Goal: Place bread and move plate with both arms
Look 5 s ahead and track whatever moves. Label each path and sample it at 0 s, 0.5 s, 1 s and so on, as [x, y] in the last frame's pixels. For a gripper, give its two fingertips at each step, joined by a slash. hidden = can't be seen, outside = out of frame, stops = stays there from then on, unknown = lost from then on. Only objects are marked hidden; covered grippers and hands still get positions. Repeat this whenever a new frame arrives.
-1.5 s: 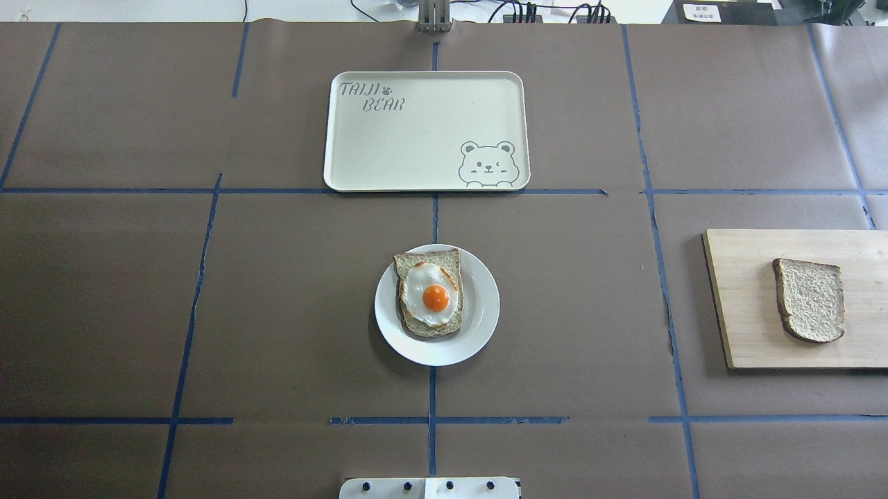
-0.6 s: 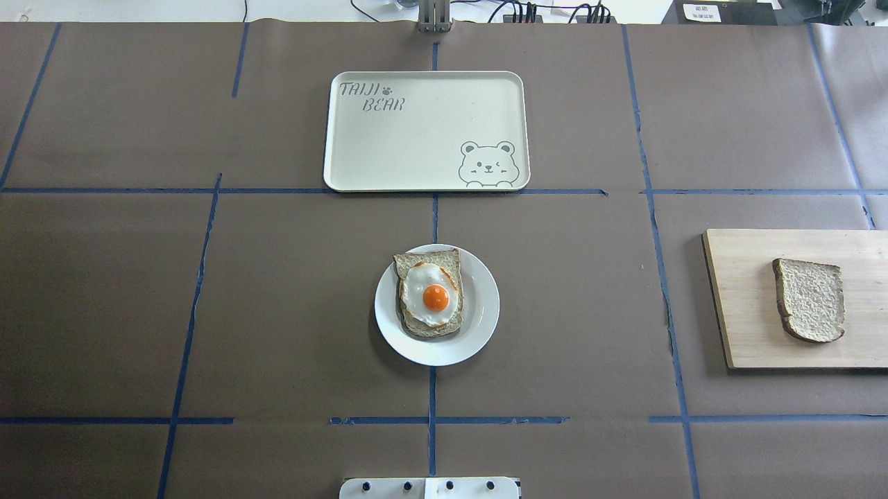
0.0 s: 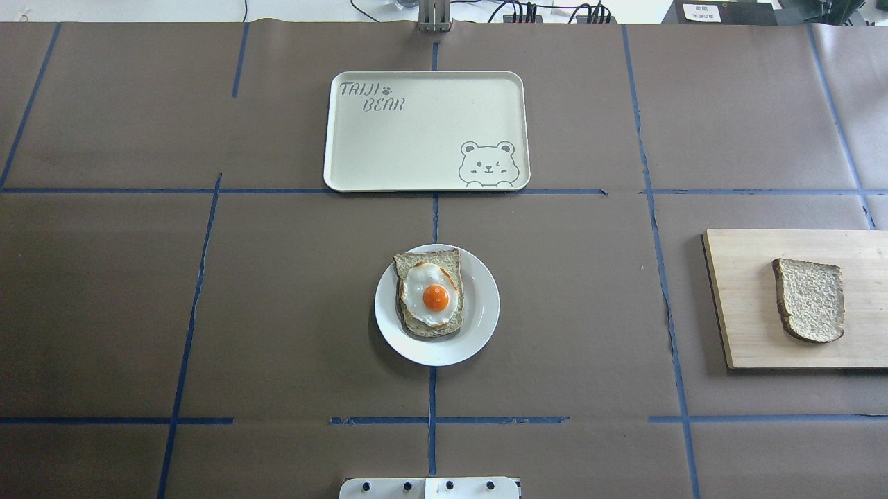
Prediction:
plain bread slice: [810, 299] [810, 299] [810, 299] [810, 299] [810, 299] [810, 299] [809, 299] [803, 301] [798, 304] [789, 301] [744, 264]
robot's right gripper: outside outside [867, 266]/outside [839, 296]/[872, 307] [826, 313]/[858, 321] [820, 319]/[848, 326] [818, 321]/[842, 326] [823, 324]/[831, 325] [825, 327]/[827, 327] [826, 316]/[828, 316] [783, 264]/[784, 264]

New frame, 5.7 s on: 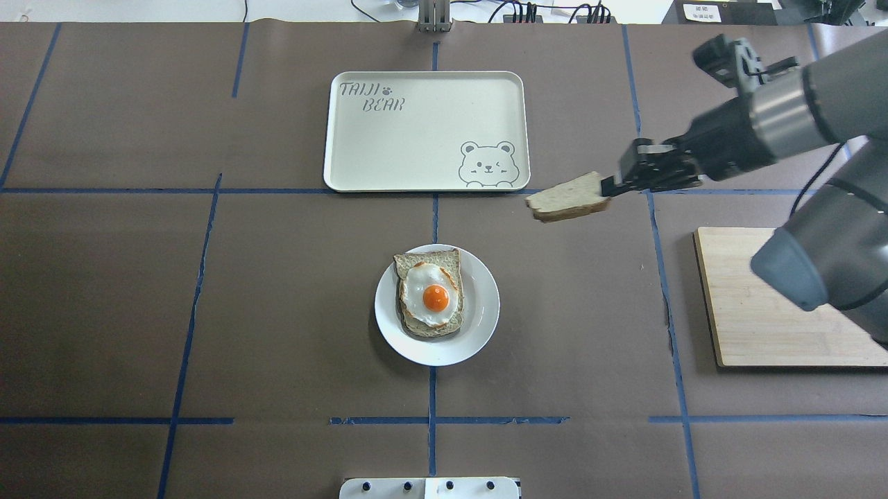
plain bread slice: [569, 198] [452, 238] [425, 252] [418, 263] [422, 268] [426, 273] [434, 279] [438, 285] stops
robot's right gripper: [602, 192]/[603, 192] [467, 235]/[468, 236] [434, 256]/[436, 256] [436, 267]/[437, 267] [447, 283]/[448, 283] [453, 285]/[454, 284] [468, 289]/[469, 289] [470, 298]/[471, 298] [468, 304]/[471, 303] [472, 283]/[507, 279] [564, 209]/[616, 201]

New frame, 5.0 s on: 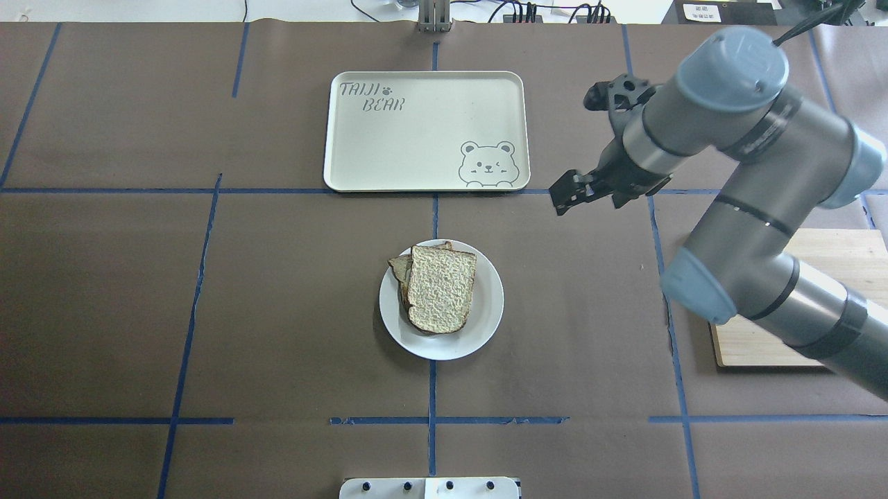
robot's left gripper: outside outside [57, 174]/[112, 171] [215, 240]/[264, 227] [299, 270]/[332, 250] [344, 288]/[370, 265] [368, 307]/[393, 284] [391, 309]/[407, 295] [394, 312]/[408, 299] [397, 315]/[409, 305] [404, 317]/[410, 313]
robot's right gripper: [559, 211]/[612, 204] [755, 170]/[804, 145] outside outside stops

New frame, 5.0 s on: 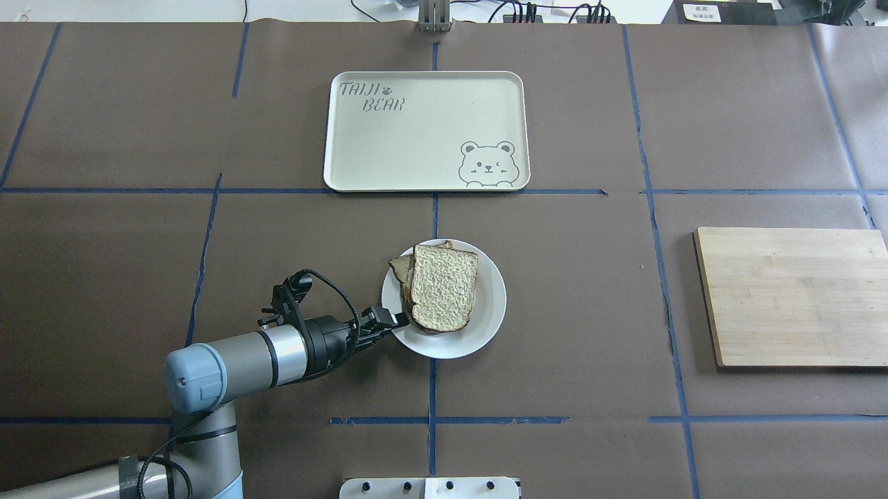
plain bread slice: [444, 287] [440, 244] [435, 201] [424, 149] [438, 106] [443, 103] stops
round white plate: [444, 298] [437, 255] [430, 212] [418, 162] [431, 120] stops
bread slice with fried egg: [433, 287] [425, 245] [417, 203] [404, 153] [418, 114] stops
robot's left gripper: [404, 317]/[410, 313] [411, 311]/[412, 310] [402, 251]/[402, 250] [391, 153]/[391, 151] [412, 129]/[413, 126] [409, 144]/[419, 118] [403, 159]/[429, 122] [340, 174]/[388, 156] [171, 155]/[233, 172] outside outside

